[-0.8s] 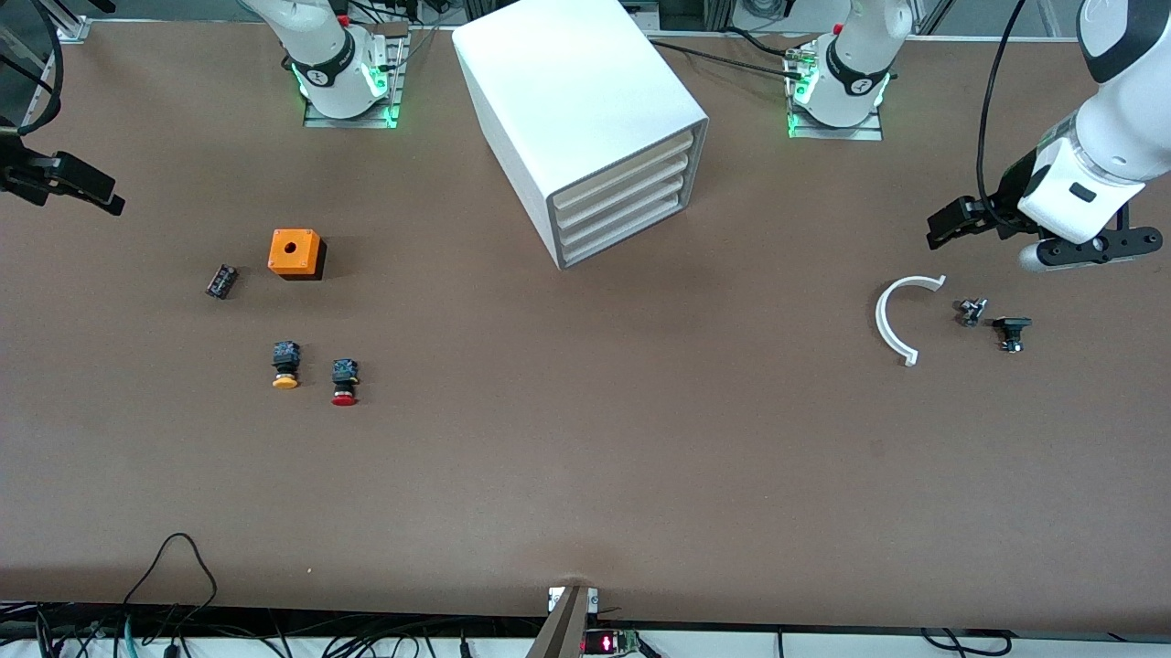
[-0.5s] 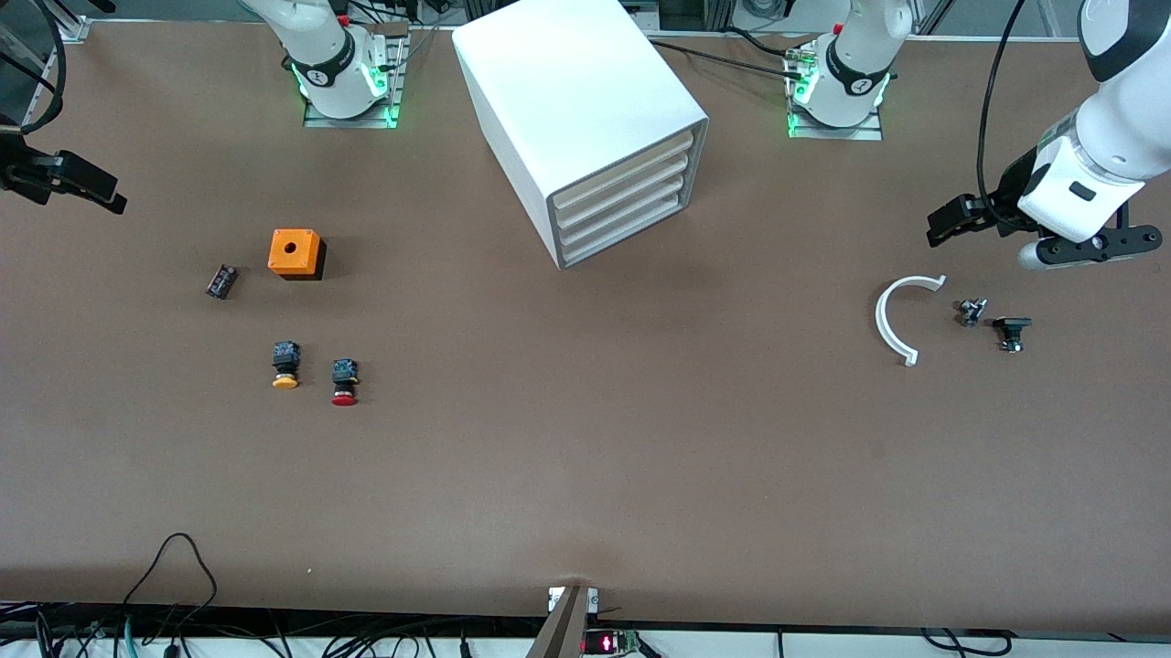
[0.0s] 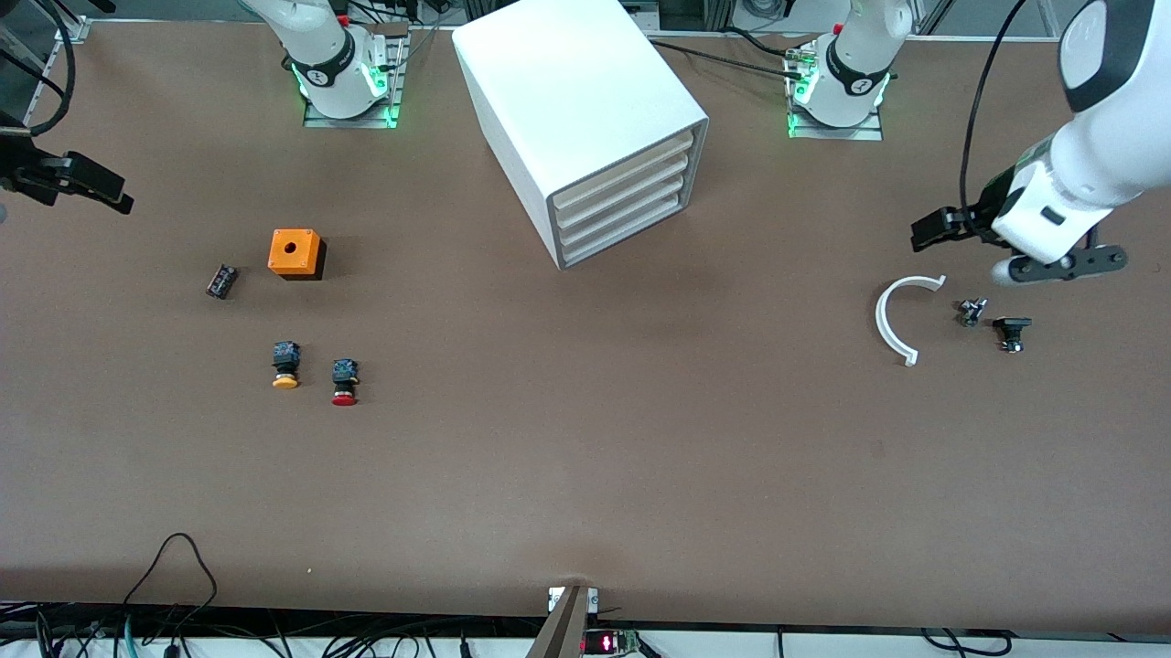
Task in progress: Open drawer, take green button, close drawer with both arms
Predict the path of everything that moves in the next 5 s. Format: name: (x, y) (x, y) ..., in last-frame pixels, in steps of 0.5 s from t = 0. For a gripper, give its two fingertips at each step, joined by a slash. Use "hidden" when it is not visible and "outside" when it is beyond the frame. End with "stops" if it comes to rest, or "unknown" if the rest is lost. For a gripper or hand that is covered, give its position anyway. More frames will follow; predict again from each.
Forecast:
white bottom drawer: (591, 188) (591, 188) (591, 188) (591, 188) (591, 188) (607, 205) (627, 227) (644, 245) stops
robot's left gripper: (916, 244)/(979, 236) (821, 252)/(873, 249) (695, 248)/(732, 243) (628, 205)/(658, 210) (634, 191)/(659, 199) (641, 203)/(649, 207) (691, 269)/(701, 272) (818, 301)/(857, 322) (972, 237)/(1042, 254) (968, 245)/(1036, 250) (967, 243)/(1035, 247)
robot's right gripper: (57, 199)/(127, 208) (133, 224)/(202, 225) (236, 265)/(302, 257) (257, 276)/(324, 266) (285, 298)/(351, 280) (403, 321)/(462, 286) (473, 337)/(523, 296) (549, 335)/(576, 287) (626, 314)/(625, 266) (647, 296)/(636, 251) (638, 304)/(627, 263)

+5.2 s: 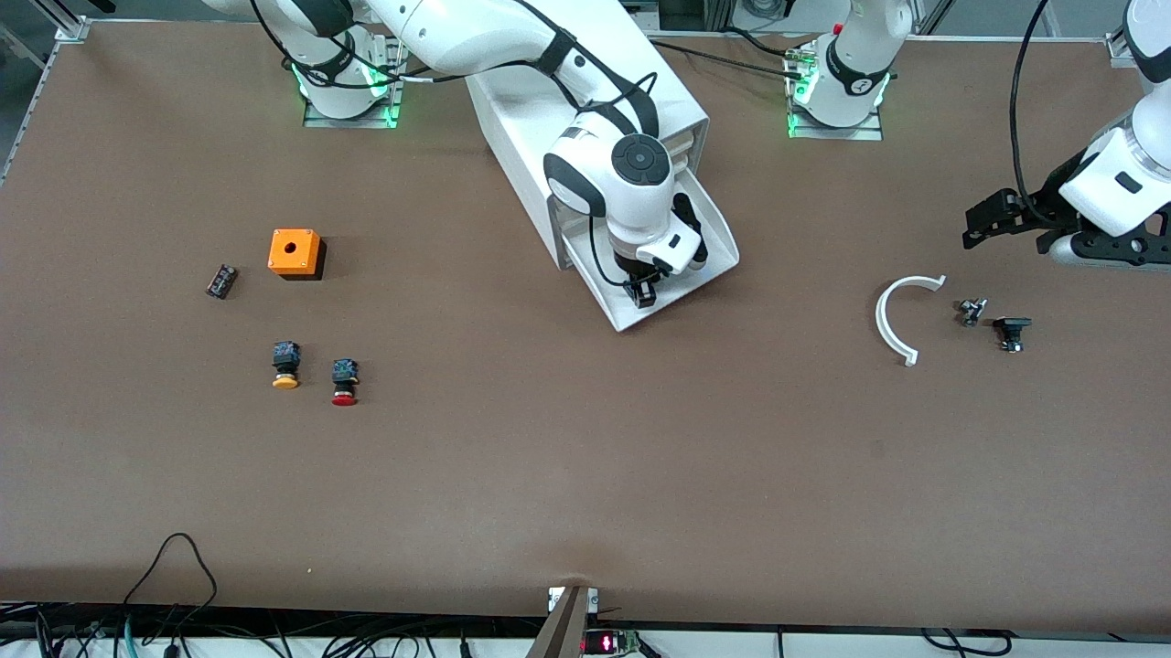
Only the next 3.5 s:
white bottom drawer: (644, 245) (644, 245) (644, 245) (644, 245) (644, 245) (611, 208) (591, 188) (591, 188)
green push button: (644, 280) (655, 278) (591, 331) (507, 355) (422, 379) (404, 384) stops
robot's left gripper: (967, 243)/(1035, 247) (974, 250)/(1043, 254) (940, 270)/(1003, 275) (802, 347)/(851, 335) (698, 331)/(740, 314) (624, 252)/(667, 244) (631, 252)/(674, 243) (820, 317)/(872, 313)
robot's right gripper: (640, 304)/(631, 274) (647, 301)/(642, 282) (566, 340)/(576, 319) (389, 370)/(411, 361) (381, 372)/(406, 367) (370, 363)/(425, 357) (308, 318)/(373, 318) (150, 282)/(215, 293)

